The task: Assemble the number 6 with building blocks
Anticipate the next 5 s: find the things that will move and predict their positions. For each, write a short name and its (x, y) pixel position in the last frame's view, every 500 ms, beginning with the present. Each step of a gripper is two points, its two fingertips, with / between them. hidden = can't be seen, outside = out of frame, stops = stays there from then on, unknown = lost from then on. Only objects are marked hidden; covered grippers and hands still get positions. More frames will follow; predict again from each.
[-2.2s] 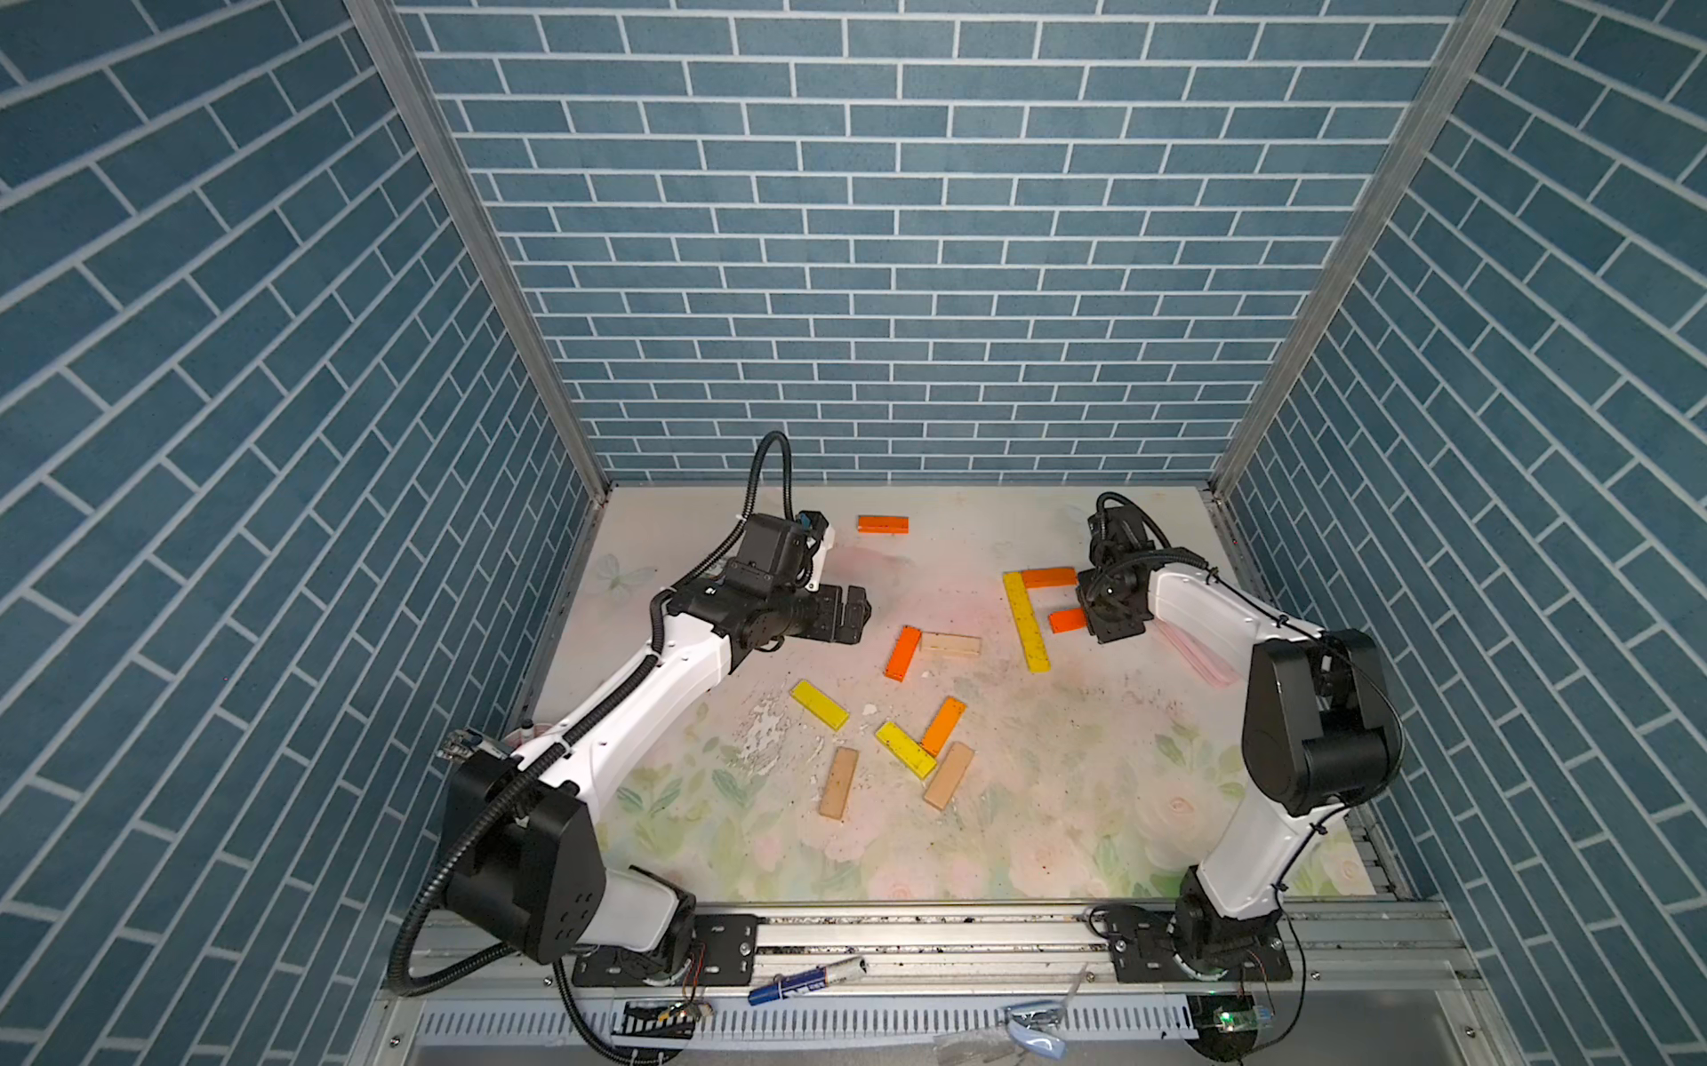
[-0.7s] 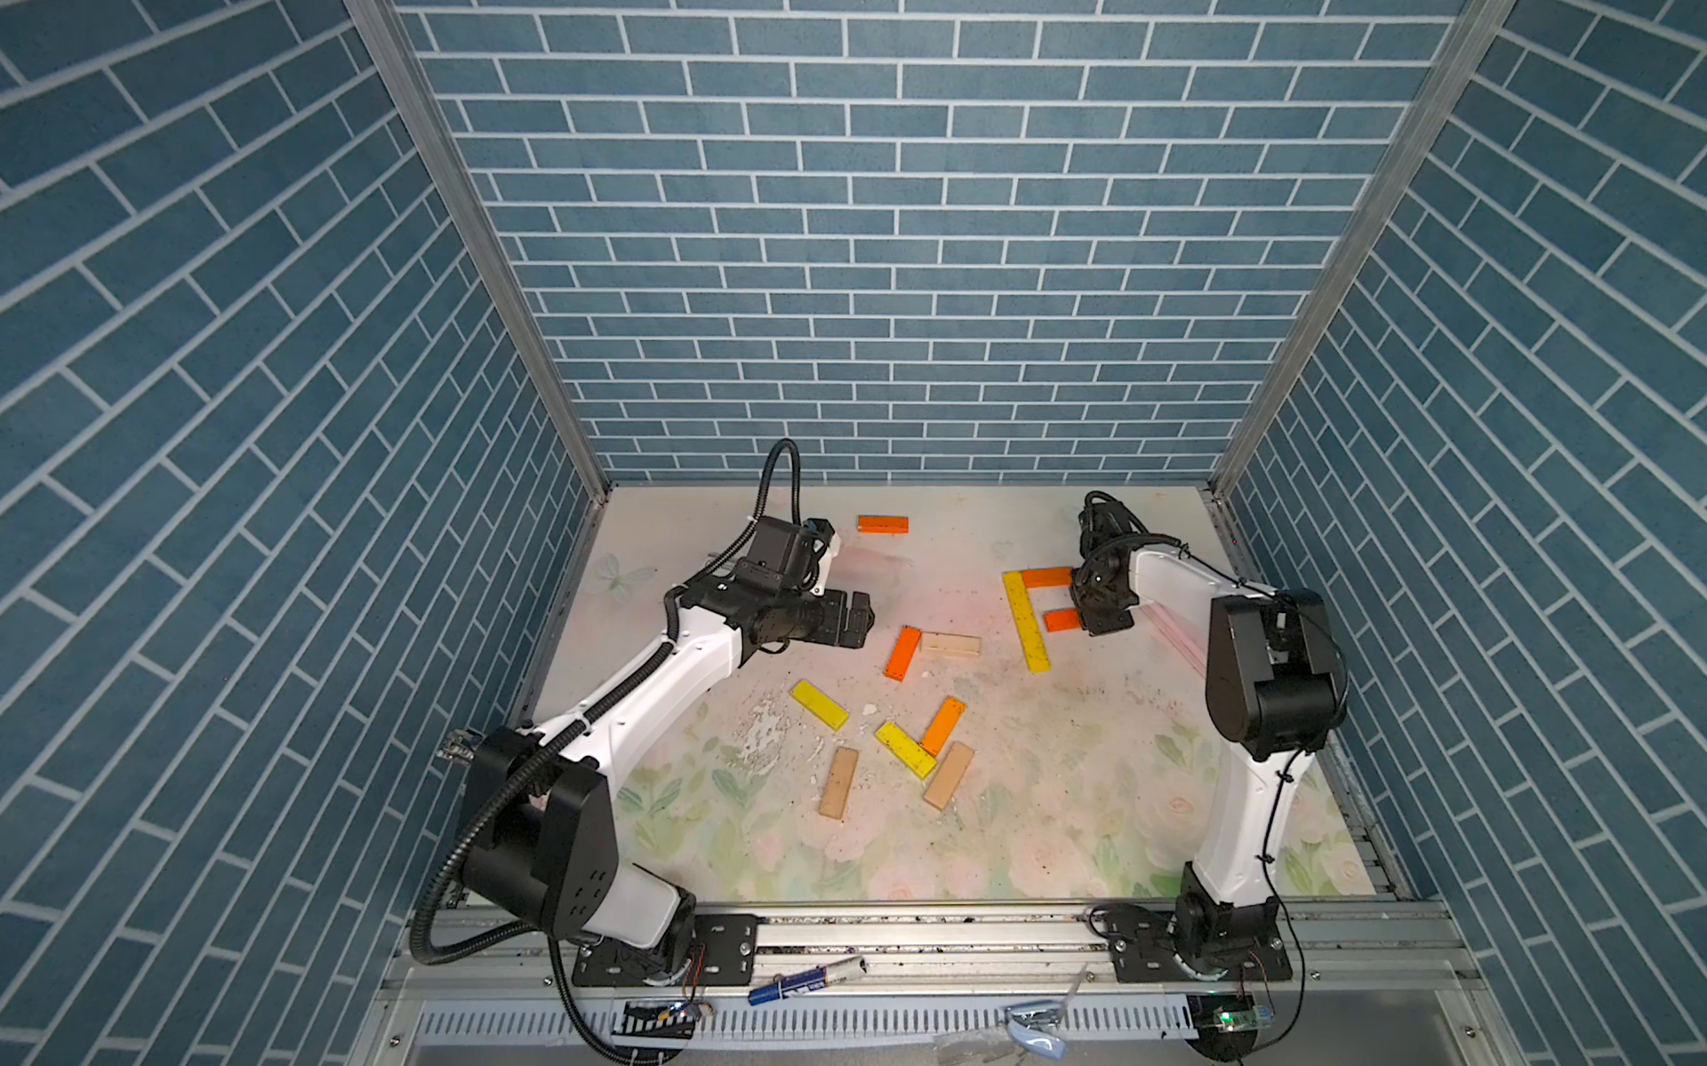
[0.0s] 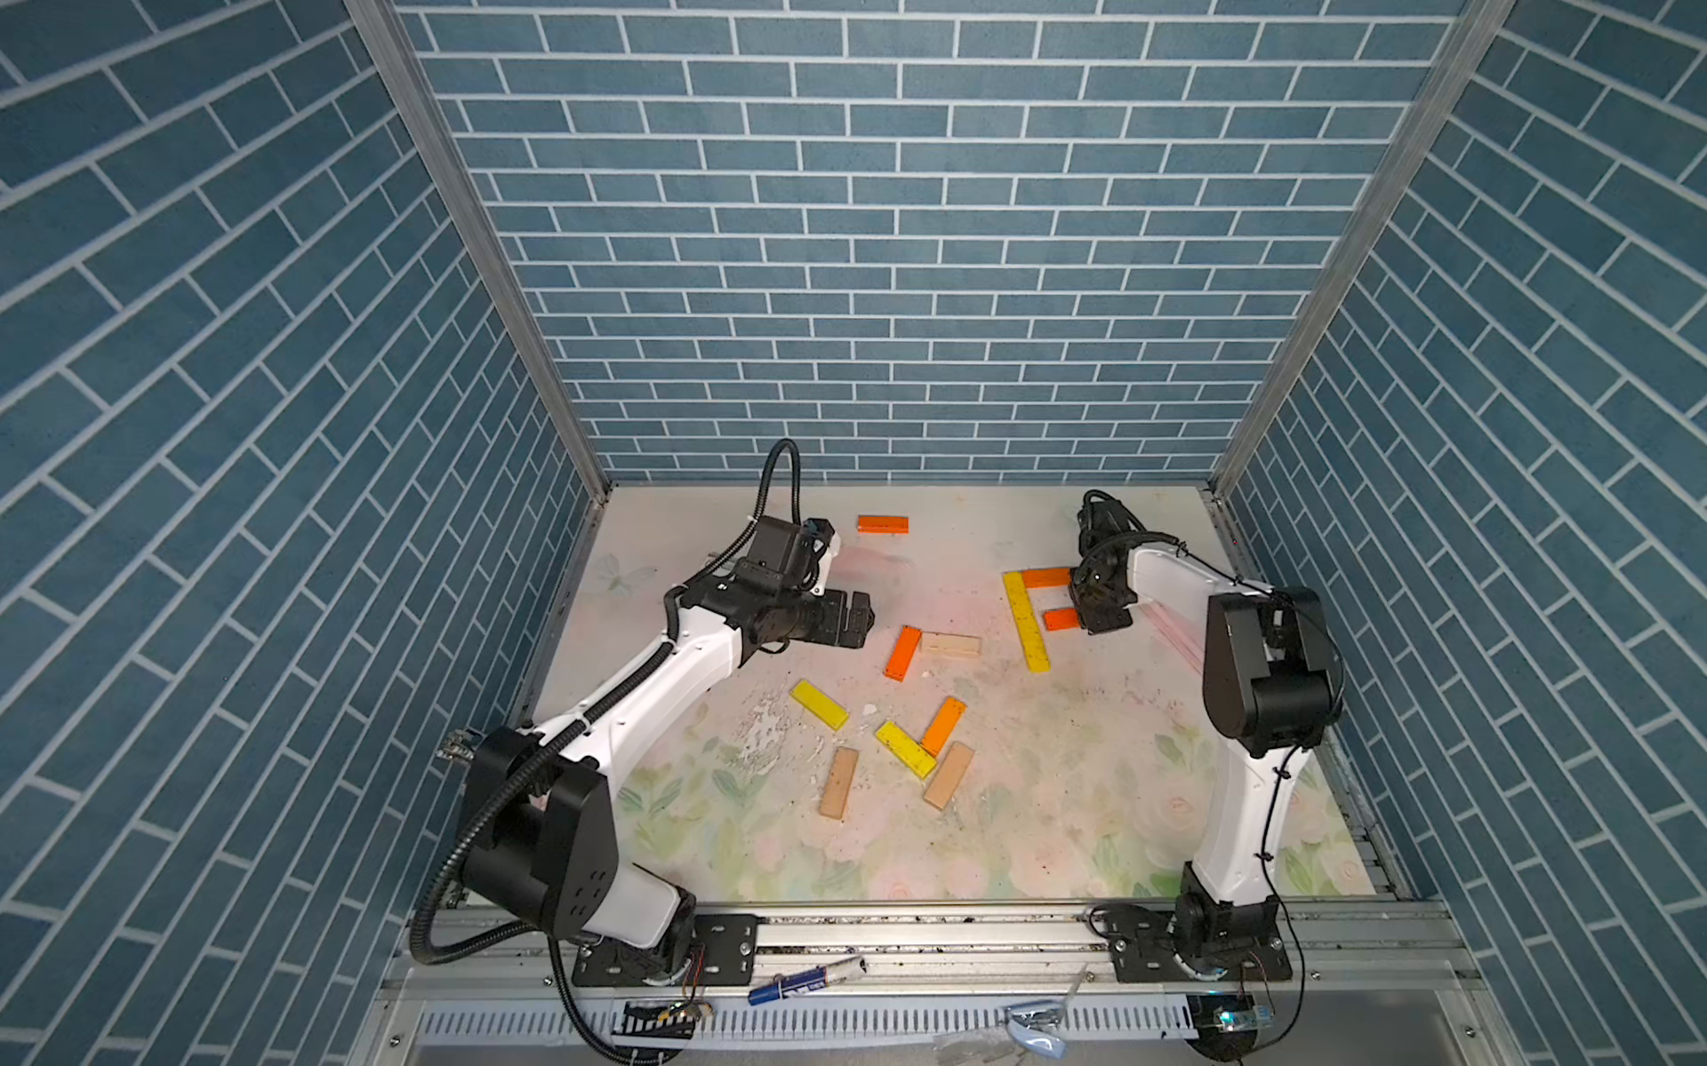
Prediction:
robot's right gripper: (1084, 608)/(1088, 622) (1079, 608)/(1085, 627) (1081, 574)/(1092, 599) (1105, 587)/(1117, 592) (1109, 615)/(1120, 618) (1104, 606)/(1115, 607) (1098, 613)/(1112, 615) (1094, 612)/(1112, 614) (1093, 613)/(1112, 615) (1090, 612)/(1110, 615) (1084, 597)/(1107, 599)

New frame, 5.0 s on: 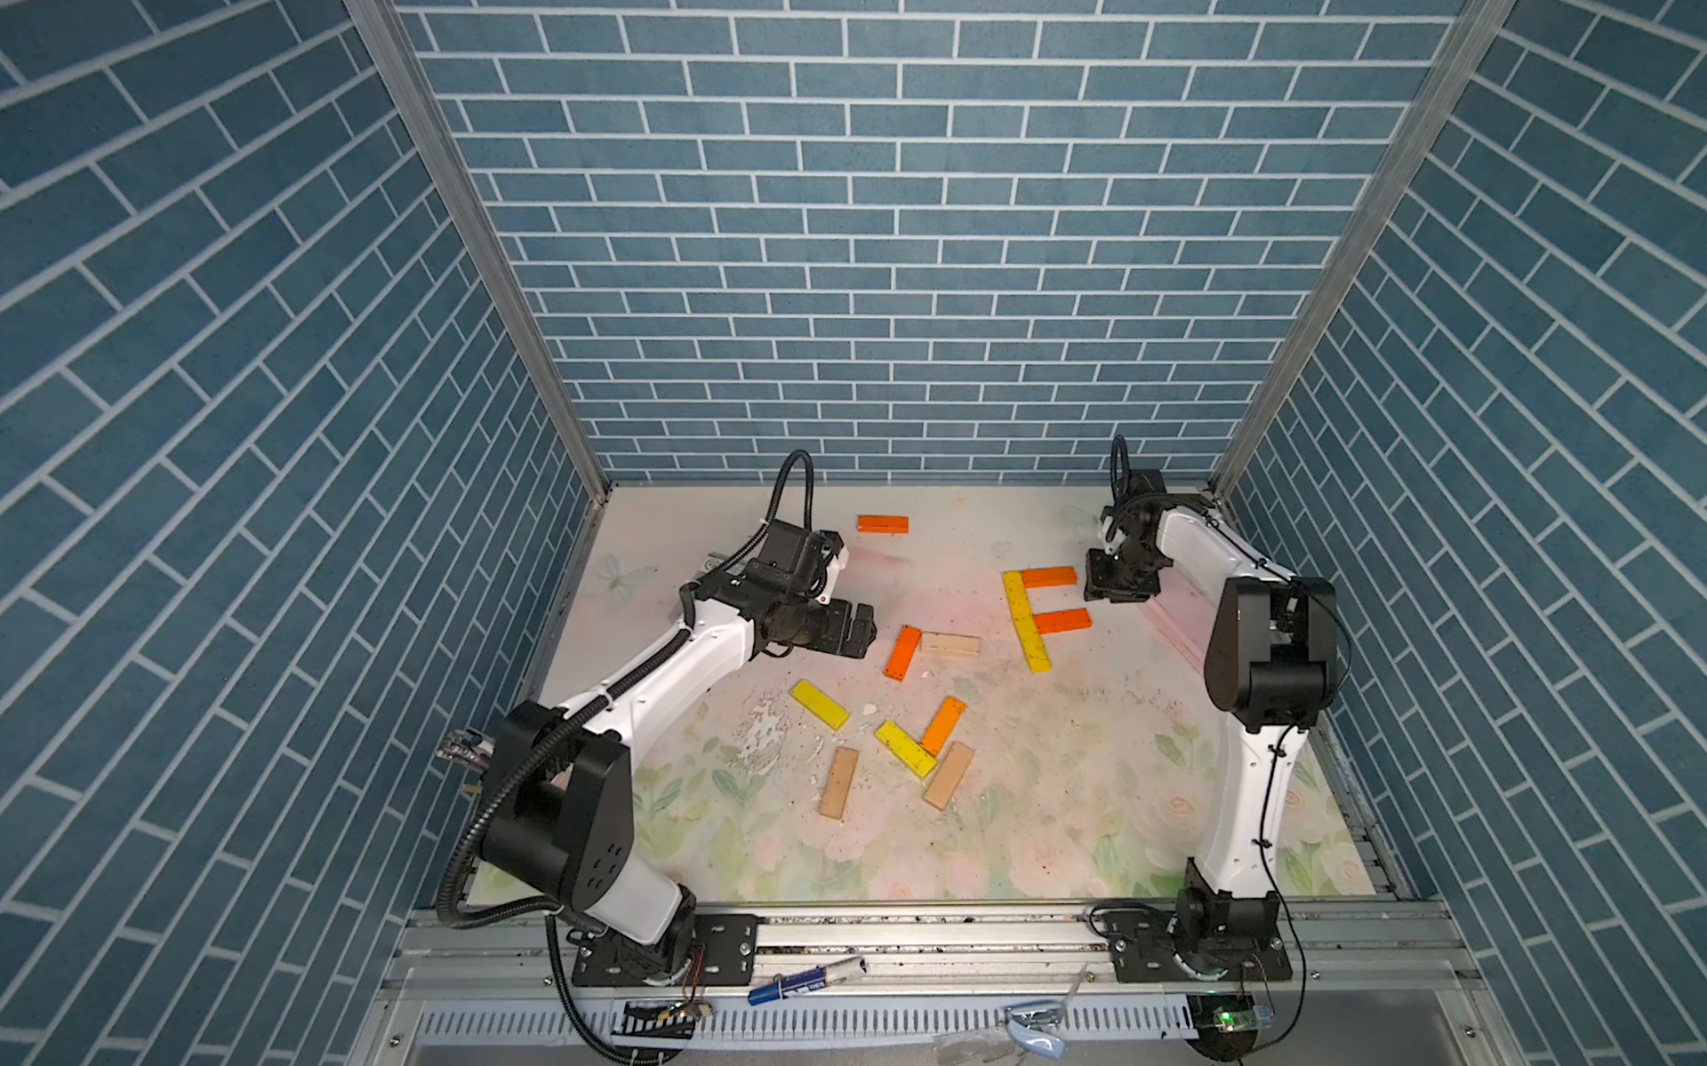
robot's left gripper: (814, 624)/(874, 634) (812, 618)/(872, 628) (811, 614)/(872, 624) (811, 614)/(872, 624) (812, 614)/(872, 624) (812, 614)/(872, 624) (812, 614)/(872, 624) (795, 606)/(858, 616) (773, 593)/(839, 603) stops
robot's right gripper: (1084, 596)/(1107, 599) (1059, 603)/(1087, 605) (1026, 656)/(1055, 656) (1019, 659)/(1050, 658) (1018, 661)/(1048, 660) (1016, 663)/(1043, 660) (1019, 634)/(1050, 631) (989, 641)/(1022, 643) (960, 663)/(990, 648) (945, 649)/(964, 625) (947, 659)/(960, 637)

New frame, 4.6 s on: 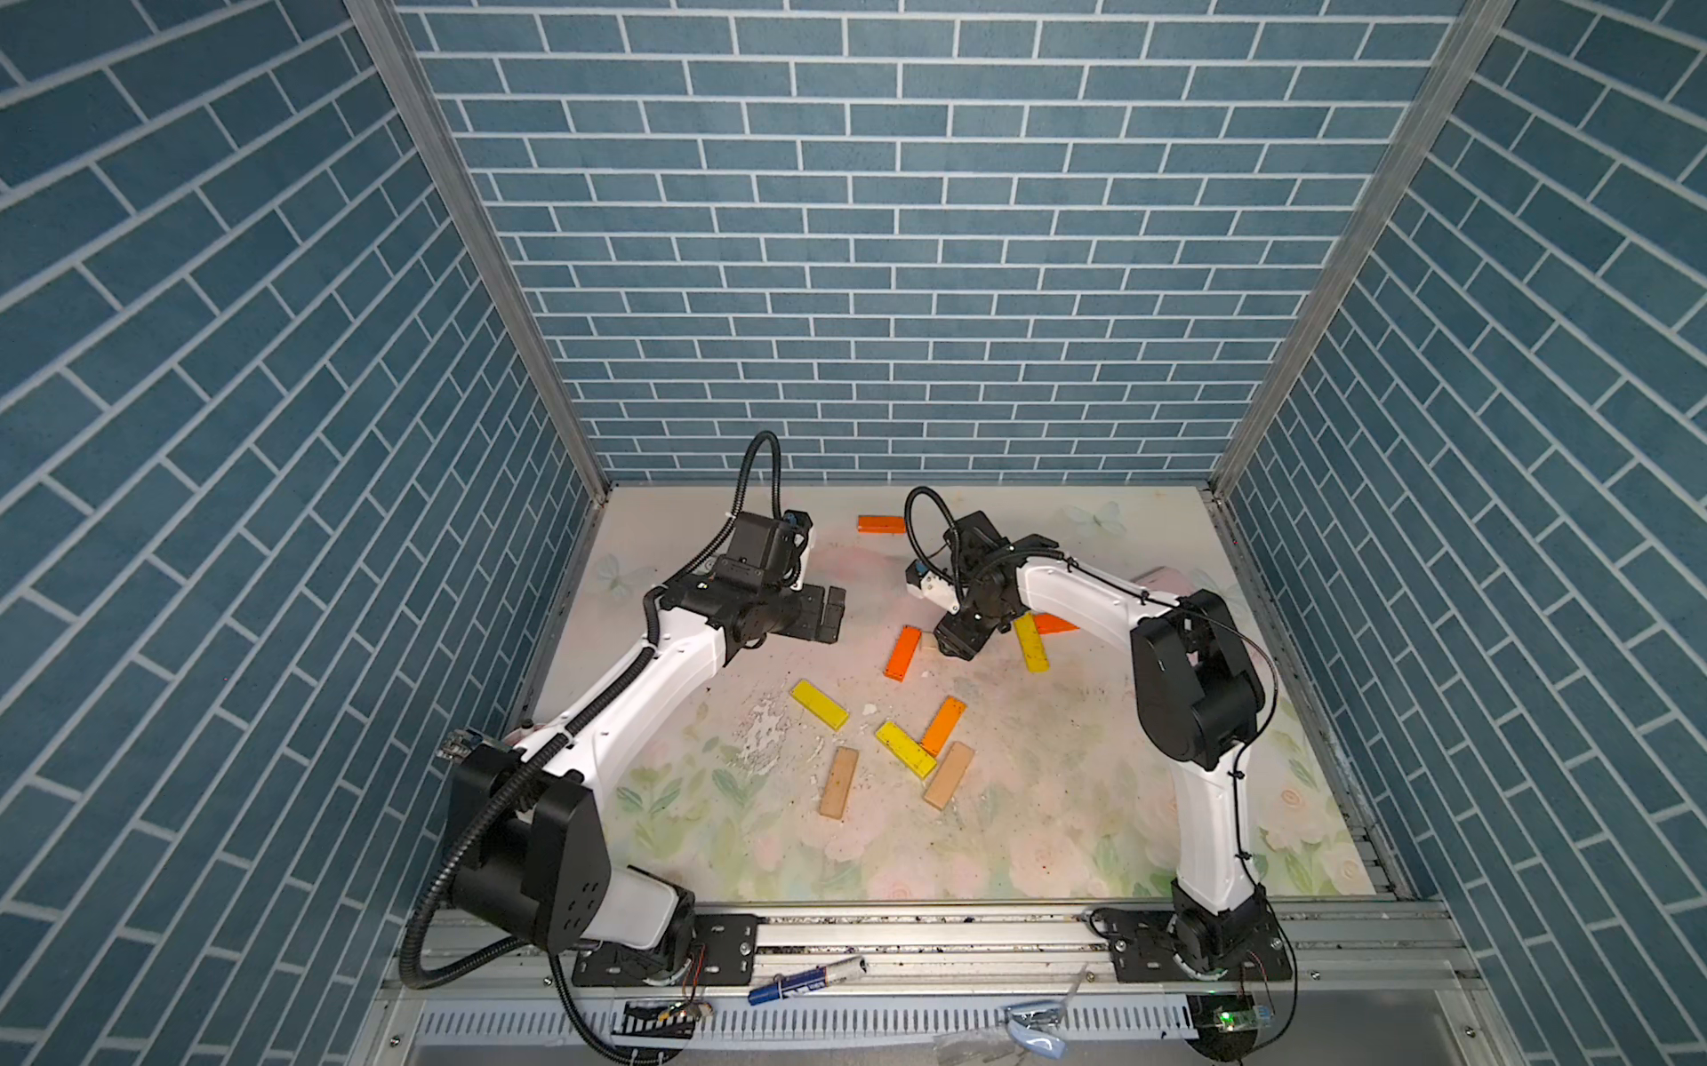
tan wooden block: (952, 642) (952, 642) (952, 642) (1017, 652) (1081, 662) (1105, 671) stops
robot's left gripper: (777, 599)/(841, 611) (774, 599)/(837, 609) (752, 594)/(816, 596) (763, 591)/(825, 591) (786, 599)/(847, 601) (807, 611)/(867, 618) stops
robot's right gripper: (944, 651)/(962, 626) (947, 659)/(959, 639) (951, 660)/(959, 647) (1028, 607)/(1041, 594) (1097, 654)/(1115, 649) (1094, 674)/(1111, 670) (1095, 681)/(1113, 678) (1089, 672)/(1115, 668) (1128, 644)/(1140, 647) (1115, 713)/(1121, 718) (1119, 707)/(1125, 715)

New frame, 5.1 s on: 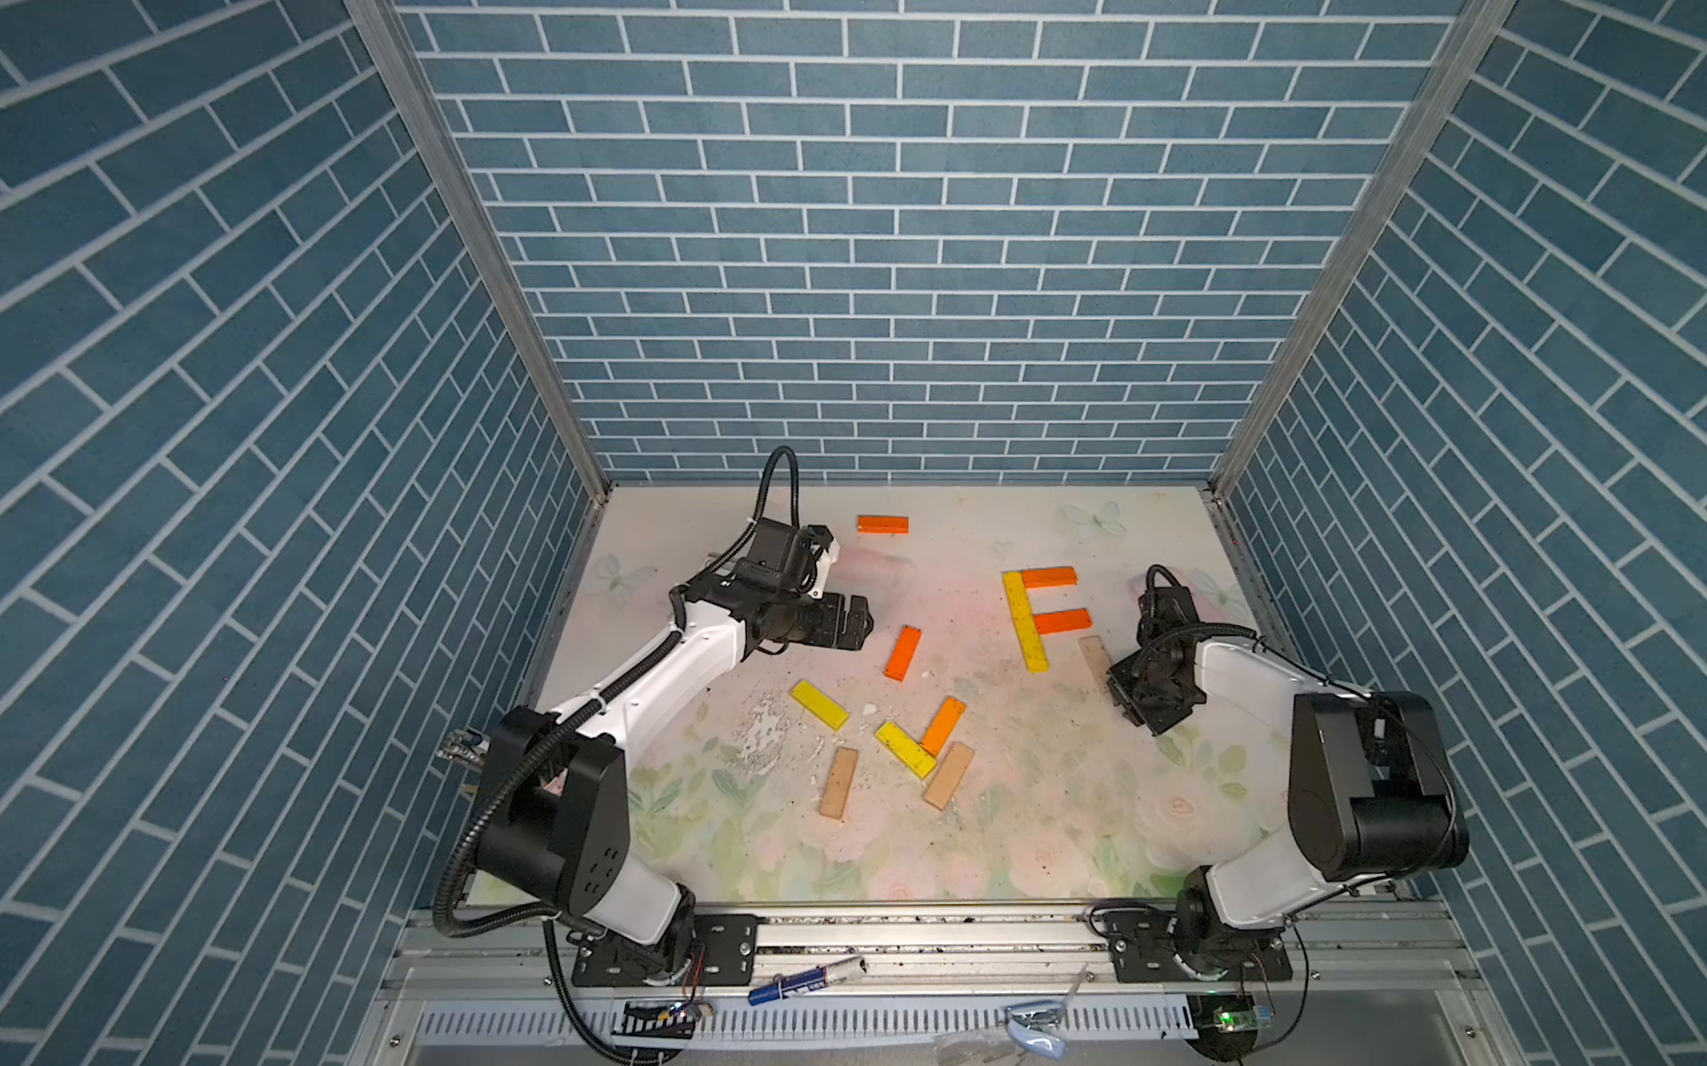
robot's right gripper: (1120, 705)/(1126, 714) (1116, 695)/(1125, 709) (1112, 687)/(1123, 705) (1110, 684)/(1123, 705) (1113, 686)/(1127, 709) (1136, 607)/(1168, 622) (1108, 623)/(1144, 626) (1081, 645)/(1119, 643) (1073, 651)/(1109, 646) stops

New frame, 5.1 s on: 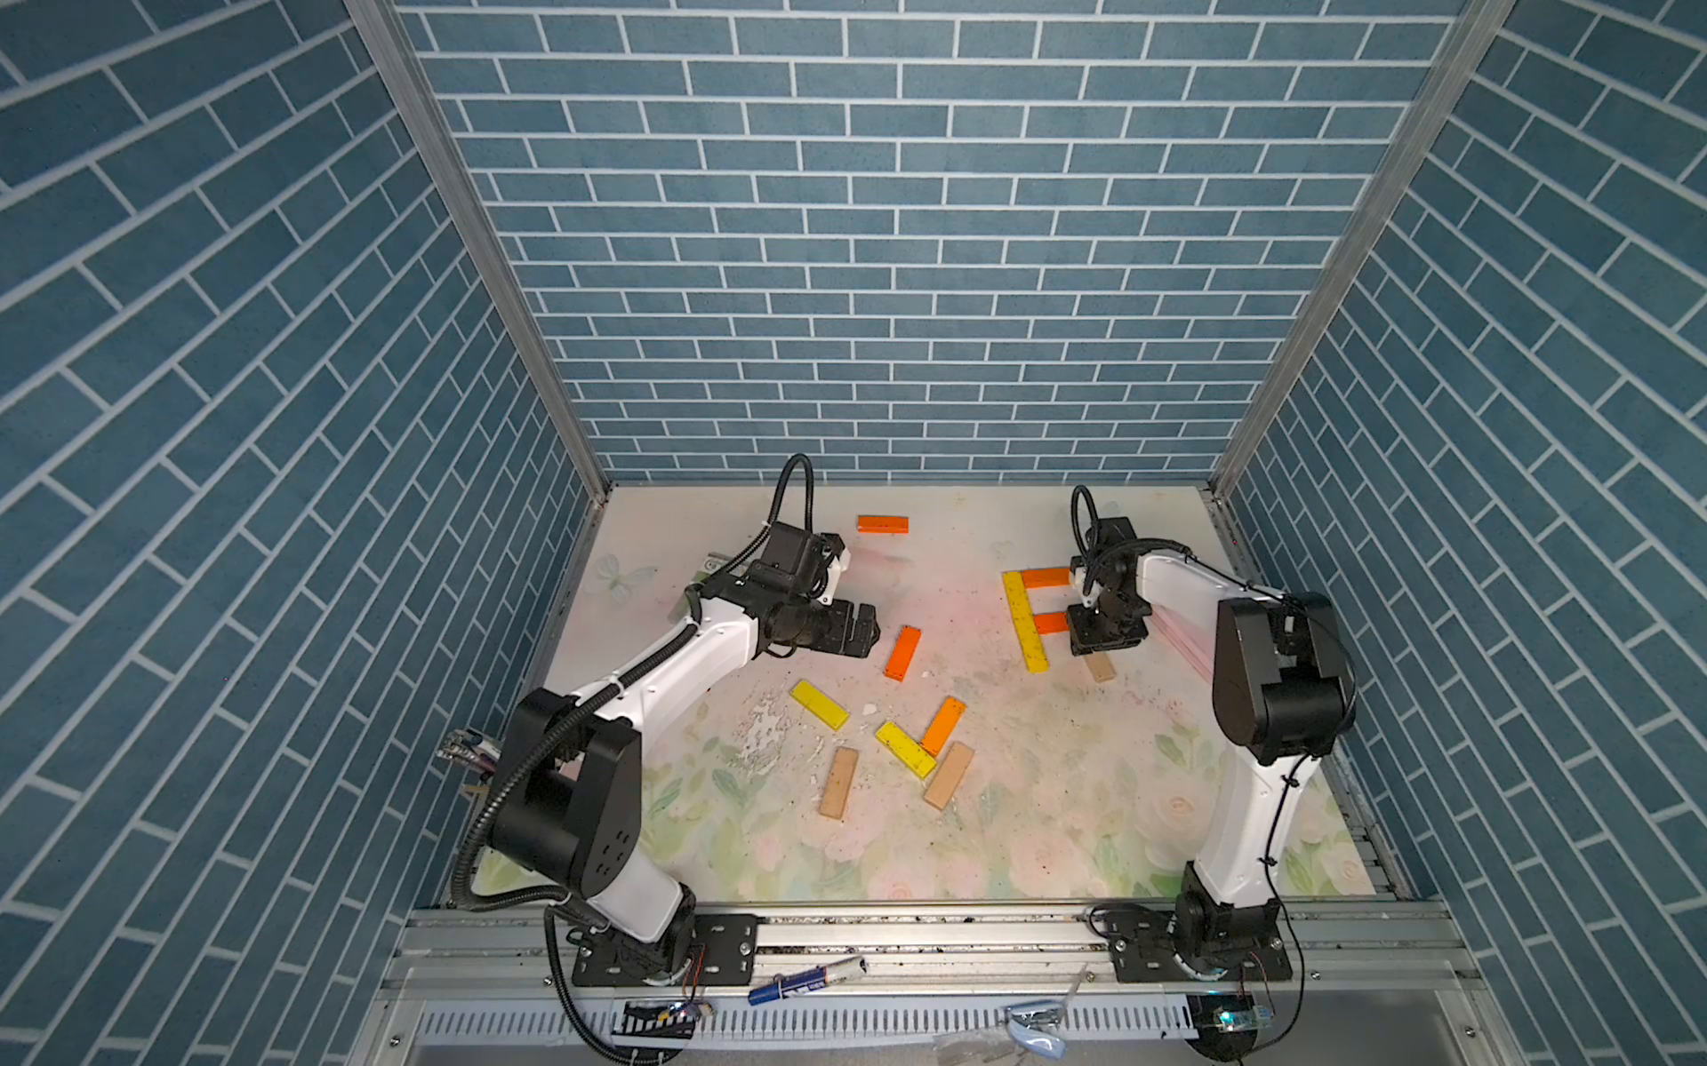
robot's right gripper: (1075, 652)/(1102, 647) (1075, 651)/(1101, 648) (1076, 651)/(1099, 648) (1076, 651)/(1098, 648) (1078, 651)/(1098, 647) (1079, 650)/(1097, 648) (1081, 650)/(1098, 646) (1082, 650)/(1098, 646) (1082, 645)/(1109, 639) (1082, 591)/(1115, 585) (1101, 640)/(1129, 642)

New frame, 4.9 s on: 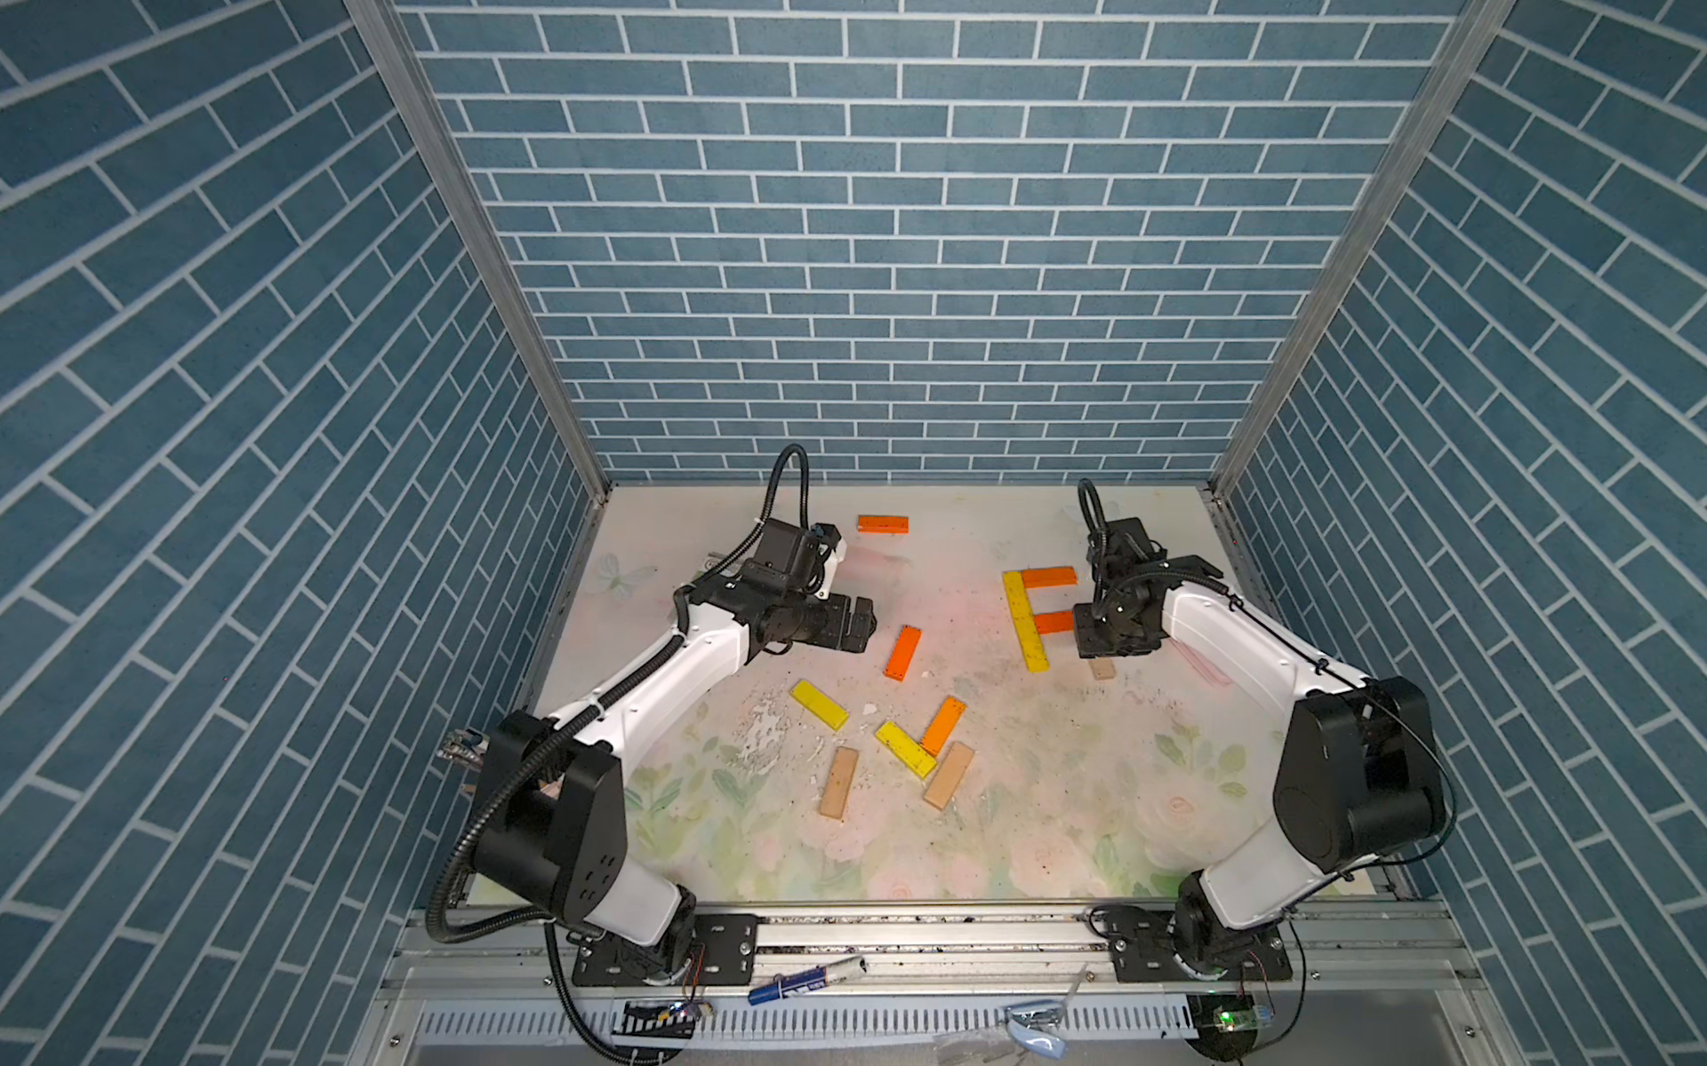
robot's left gripper: (815, 616)/(874, 626) (814, 617)/(874, 628) (815, 623)/(874, 633) (815, 623)/(874, 633) (815, 623)/(874, 633) (817, 623)/(876, 634) (818, 624)/(877, 635) (819, 624)/(877, 635) (811, 624)/(871, 635) (752, 600)/(820, 606) (725, 602)/(794, 600)
robot's right gripper: (1081, 644)/(1112, 643) (1127, 631)/(1143, 634) (1118, 629)/(1133, 632) (1111, 635)/(1129, 638) (1106, 639)/(1127, 643) (1104, 639)/(1127, 643) (1102, 639)/(1127, 643) (1103, 639)/(1128, 643) (1057, 592)/(1087, 594) (966, 650)/(992, 655) (940, 699)/(965, 705)

